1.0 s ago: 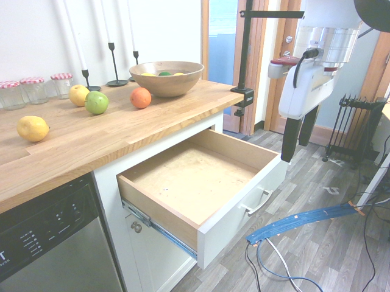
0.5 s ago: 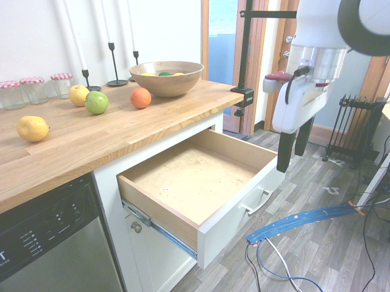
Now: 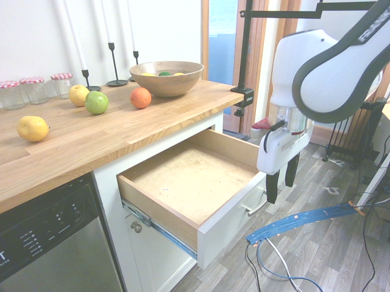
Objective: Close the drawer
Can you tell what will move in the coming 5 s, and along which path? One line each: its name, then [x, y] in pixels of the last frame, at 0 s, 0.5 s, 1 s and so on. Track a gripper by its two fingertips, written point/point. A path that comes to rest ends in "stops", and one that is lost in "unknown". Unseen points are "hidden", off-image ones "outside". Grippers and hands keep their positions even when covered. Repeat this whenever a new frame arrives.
white wooden drawer: [202, 189] [202, 189] [200, 187] [199, 187] [197, 186] [196, 185] [194, 184] [188, 181] [176, 175] [164, 169] [157, 165]
black two-finger robot gripper: [271, 202]/[289, 186] [266, 220]/[284, 203] [257, 227]/[272, 210] [255, 225]/[269, 209] [255, 223]/[264, 212] [256, 218]/[262, 212] [256, 213]/[258, 212] [247, 206]/[250, 204] [231, 195]/[234, 194] [216, 186]/[218, 184] [206, 181]/[208, 179]

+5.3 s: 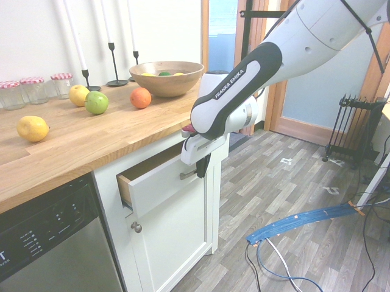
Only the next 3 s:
white wooden drawer: [153, 163] [148, 160] stops
black two-finger robot gripper: [200, 178]/[202, 176] [194, 175]/[197, 174] [197, 180]/[199, 178] [219, 183]/[222, 182] [245, 185]/[248, 183] [267, 188]/[270, 186] [280, 189]/[283, 187]

